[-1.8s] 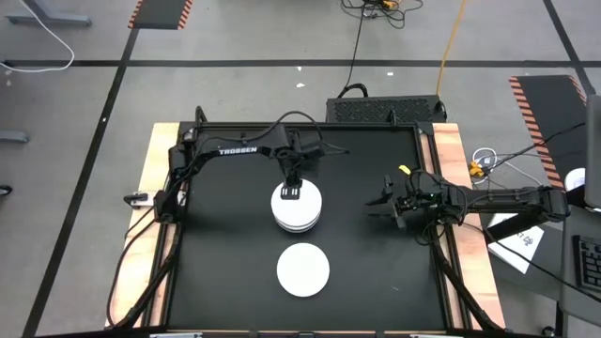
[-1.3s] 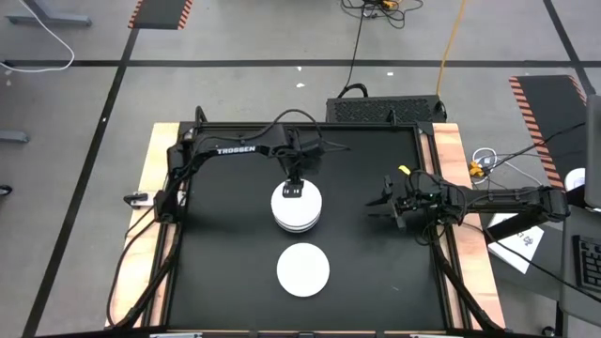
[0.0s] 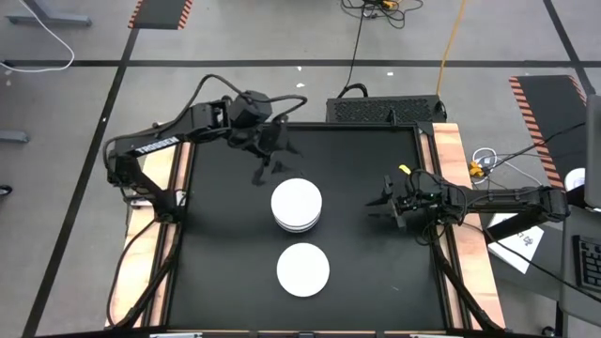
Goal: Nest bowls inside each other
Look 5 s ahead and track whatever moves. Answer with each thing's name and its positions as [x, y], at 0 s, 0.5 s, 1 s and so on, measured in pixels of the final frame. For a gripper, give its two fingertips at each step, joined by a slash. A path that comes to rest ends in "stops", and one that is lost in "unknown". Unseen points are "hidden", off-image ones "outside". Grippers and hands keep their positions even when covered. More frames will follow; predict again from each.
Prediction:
left gripper: [290, 170]/[302, 155] [266, 178]/[272, 164] [251, 184]/[252, 171] [247, 189]/[247, 176] [242, 195]/[243, 182] stops
right gripper: [364, 205]/[367, 215] [364, 205]/[367, 216] [365, 205]/[368, 216] [365, 205]/[369, 215] [365, 205]/[369, 215] [365, 205]/[368, 215] [365, 204]/[369, 214] [364, 207]/[367, 218] [355, 212]/[359, 226] [348, 220]/[351, 235] [338, 233]/[343, 247]

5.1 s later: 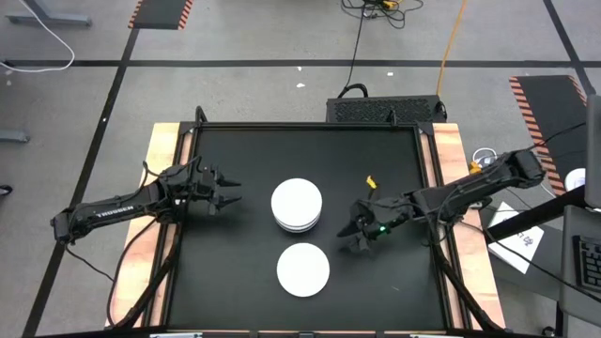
white bowl: [303, 269] [303, 269] [303, 269] [304, 269] [307, 268] [312, 269] [321, 271] [324, 275] [338, 258] [351, 246] [359, 239]
right gripper: [336, 236]/[341, 250] [330, 240]/[336, 253] [323, 245]/[331, 257] [319, 248]/[327, 259] [318, 250]/[326, 260] [320, 251]/[327, 259] [326, 253]/[329, 256] [321, 251]/[324, 253] [334, 234]/[336, 236] [349, 224]/[350, 225] [357, 216]/[358, 218]

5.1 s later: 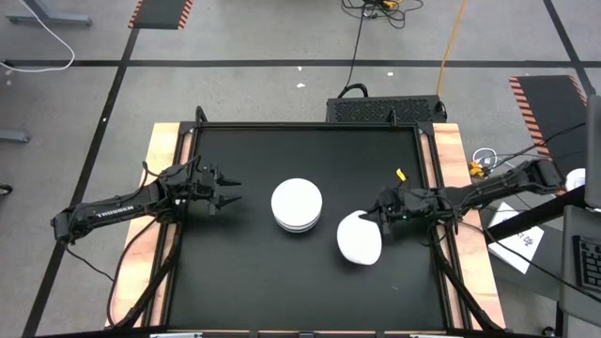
white bowl: [360, 238] [359, 232] [356, 223] [357, 212] [346, 195] [341, 191] [335, 186] [332, 182] [326, 179] [313, 176] [306, 179]
right gripper: [358, 215]/[359, 217] [359, 208]/[360, 210] [358, 200]/[359, 202] [358, 190]/[359, 192] [345, 173]/[346, 175] [338, 169]/[339, 171] [332, 166]/[333, 167] [327, 163]/[328, 165] [322, 160]/[323, 162] [310, 158]/[311, 160] [303, 161]/[304, 163]

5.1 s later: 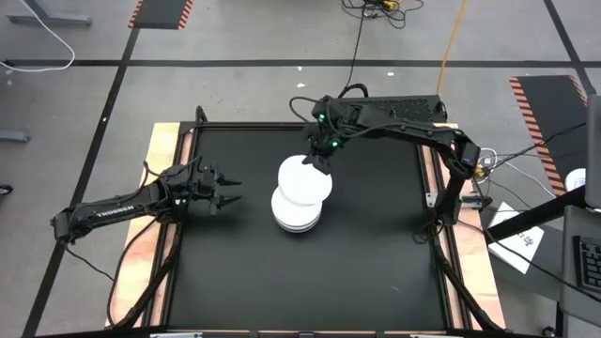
white bowl: [305, 179] [299, 188] [294, 194] [294, 196] [296, 199] [297, 202] [292, 204] stops
right gripper: [301, 161]/[303, 163] [296, 170]/[299, 172] [292, 175]/[295, 177] [292, 176]/[295, 178] [294, 180]/[297, 182] [298, 183]/[300, 185] [293, 186]/[296, 188] [292, 187]/[295, 190] [291, 184]/[296, 190] [290, 181]/[298, 191] [289, 179]/[299, 192]

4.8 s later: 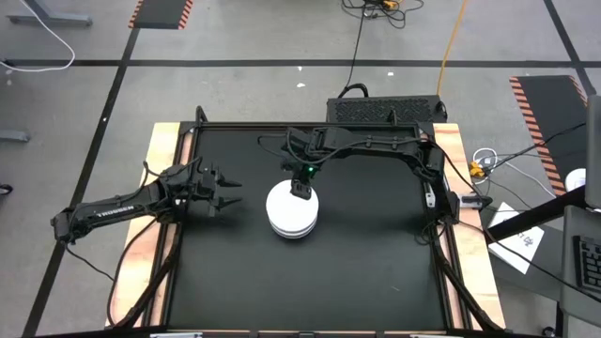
left gripper: [243, 199]/[243, 186] [243, 199]/[243, 186] [242, 200]/[243, 187] [240, 205]/[242, 191] [239, 206]/[242, 192] [240, 204]/[242, 190] [240, 204]/[242, 190] [241, 203]/[242, 189] [241, 197]/[242, 183] [242, 191]/[241, 177] [243, 187]/[241, 173]
right gripper: [289, 179]/[299, 192] [288, 178]/[299, 192] [286, 179]/[292, 192] [330, 170]/[331, 183] [362, 171]/[362, 183] [376, 177]/[374, 188] [375, 181]/[373, 192] [372, 182]/[371, 193] [374, 177]/[372, 189] [375, 173]/[374, 184] [376, 171]/[374, 182]

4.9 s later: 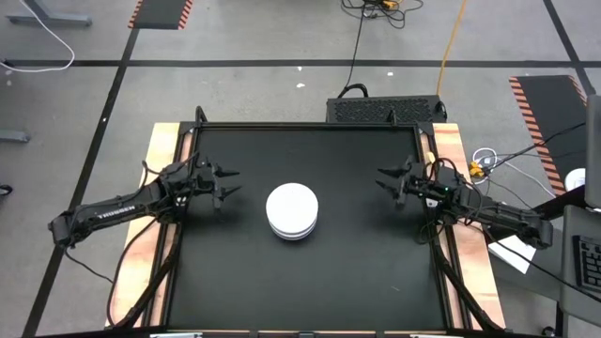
left gripper: [242, 186]/[240, 173] [244, 190]/[242, 176] [245, 193]/[243, 180] [245, 195]/[243, 181] [244, 193]/[242, 179] [241, 193]/[239, 179] [239, 195]/[238, 181] [239, 197]/[238, 182] [238, 196]/[238, 184] [238, 194]/[238, 190] [238, 194]/[238, 192]
right gripper: [377, 169]/[375, 180] [374, 177]/[373, 188] [371, 184]/[370, 195] [369, 185]/[369, 197] [371, 187]/[372, 200] [375, 189]/[377, 203] [379, 190]/[381, 203] [379, 190]/[381, 203] [379, 192]/[381, 203] [379, 198]/[380, 201] [379, 200]/[379, 202]

